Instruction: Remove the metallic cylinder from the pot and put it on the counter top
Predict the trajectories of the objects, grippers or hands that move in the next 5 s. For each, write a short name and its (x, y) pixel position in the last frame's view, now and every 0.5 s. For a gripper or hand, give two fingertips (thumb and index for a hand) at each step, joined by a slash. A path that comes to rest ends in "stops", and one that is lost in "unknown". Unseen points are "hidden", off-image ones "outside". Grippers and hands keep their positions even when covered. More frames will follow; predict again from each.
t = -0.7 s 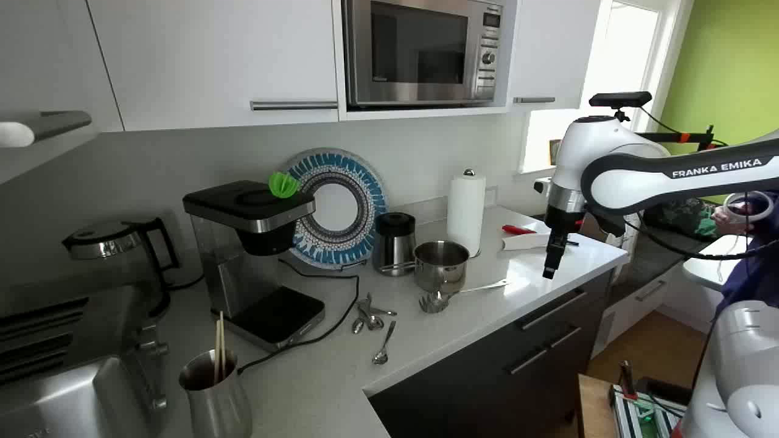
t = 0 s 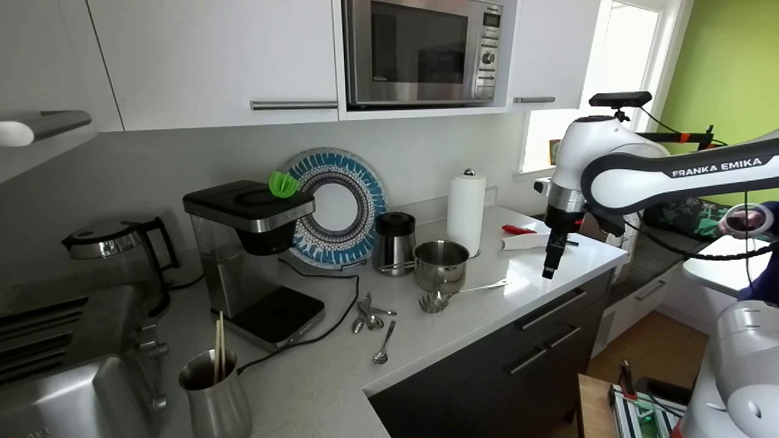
human hand: (739, 219)/(727, 226) (723, 227)/(711, 234) (706, 235)/(696, 242) (691, 242)/(682, 249) (691, 238)/(680, 245) (690, 235)/(678, 241) (684, 243)/(672, 248) (679, 249)/(667, 254) (673, 254)/(662, 260) outside outside
gripper: (551, 256)/(547, 277) (512, 248)/(505, 265) (476, 223)/(471, 239) (464, 221)/(459, 237) (444, 236)/(441, 251) (441, 235)/(438, 251) (439, 249)/(437, 265) (440, 256)/(438, 271) (441, 262)/(439, 277) (439, 269)/(437, 281) (438, 271)/(437, 277)

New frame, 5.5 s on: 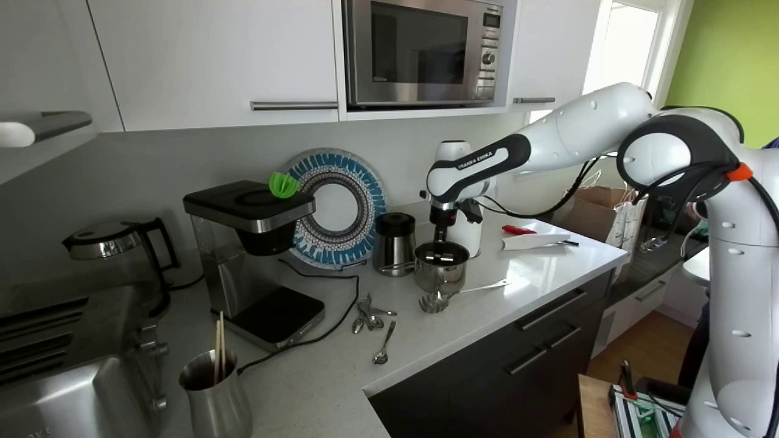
metallic cylinder: (439, 257) (440, 260) (441, 264) (438, 271) (424, 282) (374, 310) (358, 327) (349, 307) (355, 303) (352, 307) (349, 313)
human hand: outside outside outside (734, 215)/(723, 223) (735, 264)/(727, 271) outside outside outside outside outside outside
gripper: (438, 257)/(438, 263) (444, 233)/(446, 238) (436, 261)/(441, 266) (429, 273)/(435, 279) (418, 282)/(425, 289) (362, 313)/(369, 323) (348, 322)/(354, 334) (339, 303)/(345, 315) (346, 300)/(353, 311) (342, 304)/(349, 314) (339, 309)/(347, 320)

